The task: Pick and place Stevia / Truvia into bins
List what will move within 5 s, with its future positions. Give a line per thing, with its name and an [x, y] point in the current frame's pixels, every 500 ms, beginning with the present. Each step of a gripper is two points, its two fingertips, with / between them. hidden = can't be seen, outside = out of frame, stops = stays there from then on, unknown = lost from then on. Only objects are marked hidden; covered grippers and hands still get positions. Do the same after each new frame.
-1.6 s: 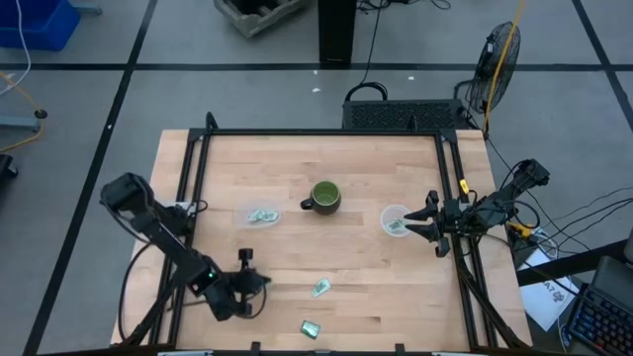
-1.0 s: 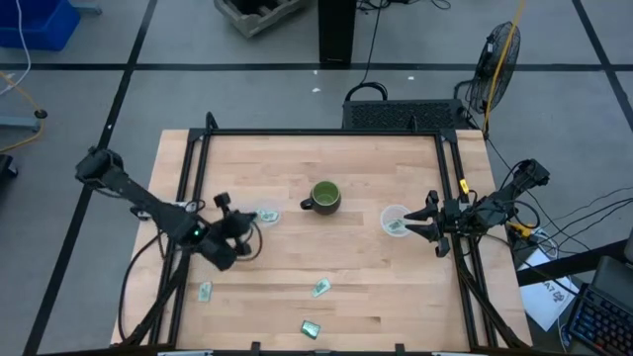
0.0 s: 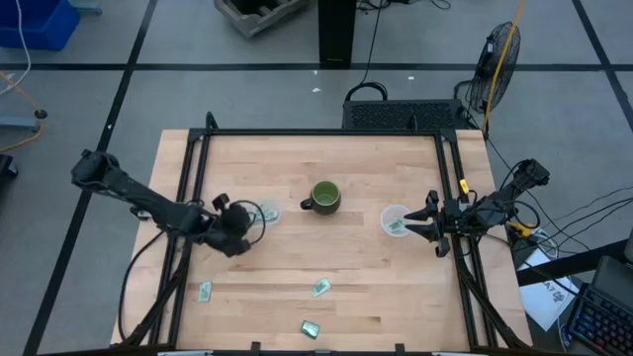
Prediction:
green sweetener packet: [205, 292] [205, 292] [206, 292] [211, 291] [224, 285] [237, 266] [246, 235] [251, 211] [247, 215] stops
robot's left gripper: [250, 216]/[252, 222] [234, 273]/[234, 280] [207, 294]/[209, 300] [203, 291]/[205, 297] [221, 279]/[223, 284] [235, 264]/[235, 265] [246, 231]/[246, 231] [248, 210]/[250, 213] [256, 243]/[256, 244] [246, 258]/[246, 258] [234, 258]/[234, 258]
robot's right gripper: [408, 224]/[407, 216] [408, 224]/[407, 216] [408, 224]/[407, 216] [408, 224]/[407, 216] [408, 224]/[407, 216] [408, 224]/[407, 216] [408, 224]/[407, 216] [408, 224]/[407, 216] [408, 224]/[407, 216] [408, 224]/[407, 216] [420, 214]/[417, 207]

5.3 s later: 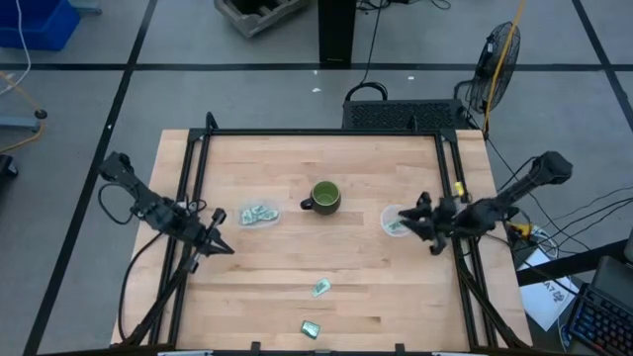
green sweetener packet: [320, 288] [320, 288] [320, 288] [320, 288] [320, 289] [320, 288] [319, 285] [322, 282] [339, 268] [363, 243] [388, 218]
robot's left gripper: [233, 253]/[232, 253] [235, 242]/[235, 242] [241, 234]/[241, 234] [245, 229]/[244, 232] stops
robot's right gripper: [402, 220]/[400, 213] [366, 247]/[365, 238] [335, 279]/[332, 270] [320, 299]/[317, 291] [321, 292]/[319, 284] [323, 297]/[320, 284] [321, 287]/[320, 279] [320, 283]/[320, 283] [339, 263]/[339, 263] [374, 221]/[374, 221] [387, 218]/[388, 218]

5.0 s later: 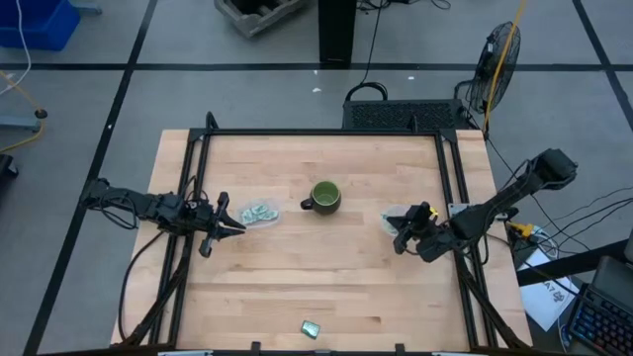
robot's left gripper: [245, 229]/[244, 232] [245, 229]/[244, 232] [245, 229]/[244, 232] [245, 229]/[244, 232] [245, 229]/[244, 232] [245, 229]/[244, 232] [245, 229]/[244, 232] [245, 227]/[244, 231] [243, 221]/[242, 225] [243, 242]/[241, 245] [277, 296]/[275, 300]
robot's right gripper: [387, 218]/[388, 218] [388, 222]/[390, 219] [377, 232]/[379, 225] [364, 261]/[363, 255] [359, 266]/[359, 263] [390, 242]/[390, 242] [397, 240]/[397, 240] [395, 231]/[395, 231] [400, 226]/[400, 226] stops

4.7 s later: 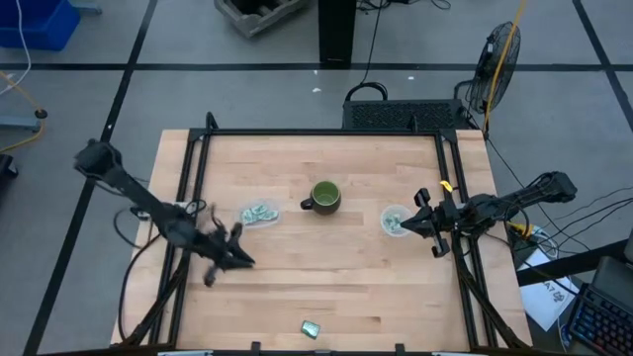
shiny green sweetener packet: [311, 329] [311, 329] [311, 329] [311, 329] [311, 327] [312, 316] [308, 297] [283, 250] [259, 211] stops
robot's left gripper: [253, 262]/[251, 266] [288, 307]/[286, 311] [307, 316]/[301, 330] [307, 321]/[301, 334] [309, 321]/[305, 332] [309, 315]/[308, 319] [305, 296]/[304, 298] [282, 242]/[282, 245] [252, 205]/[253, 207] [253, 206]/[256, 211] [270, 239]/[269, 247]

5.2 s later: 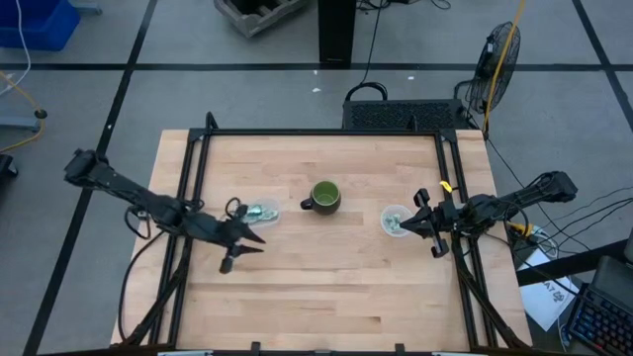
robot's left gripper: [266, 242]/[264, 249] [250, 240]/[248, 246] [240, 232]/[238, 238] stops

